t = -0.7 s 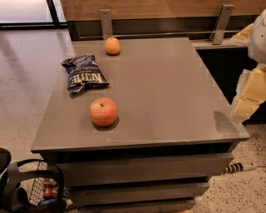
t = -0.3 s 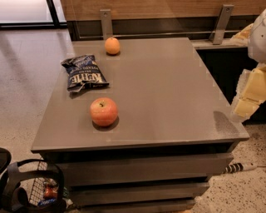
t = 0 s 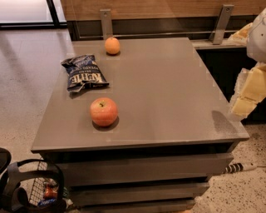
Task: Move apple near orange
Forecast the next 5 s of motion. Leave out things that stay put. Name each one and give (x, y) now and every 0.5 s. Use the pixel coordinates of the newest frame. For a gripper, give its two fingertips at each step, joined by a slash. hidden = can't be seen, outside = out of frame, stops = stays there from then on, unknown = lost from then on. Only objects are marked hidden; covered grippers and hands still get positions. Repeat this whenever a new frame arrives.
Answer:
robot gripper: (231, 118)/(228, 39) (206, 120)/(207, 46) (177, 123)/(182, 53) (152, 127)/(159, 59) (138, 129)/(148, 63) (132, 128)/(142, 67) (127, 127)/(137, 72) (120, 127)/(130, 76) (113, 131)/(121, 78) (107, 135)/(113, 82) (102, 133)/(108, 87)

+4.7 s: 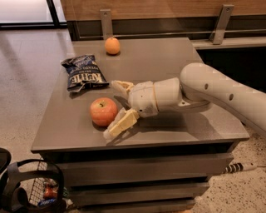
red apple: (104, 112) (103, 111) (102, 111) (101, 111) (103, 110) (127, 92) (147, 74) (161, 63) (168, 51) (160, 45) (150, 45)
robot gripper: (105, 136)/(111, 83) (101, 131)/(106, 89) (96, 126)/(100, 94) (92, 124)/(96, 99) (94, 122)/(98, 97) (116, 101)/(123, 81) (136, 79)/(144, 65) (150, 67)/(158, 56) (157, 53)/(164, 45) (149, 48)/(156, 39) (139, 49)/(147, 38)

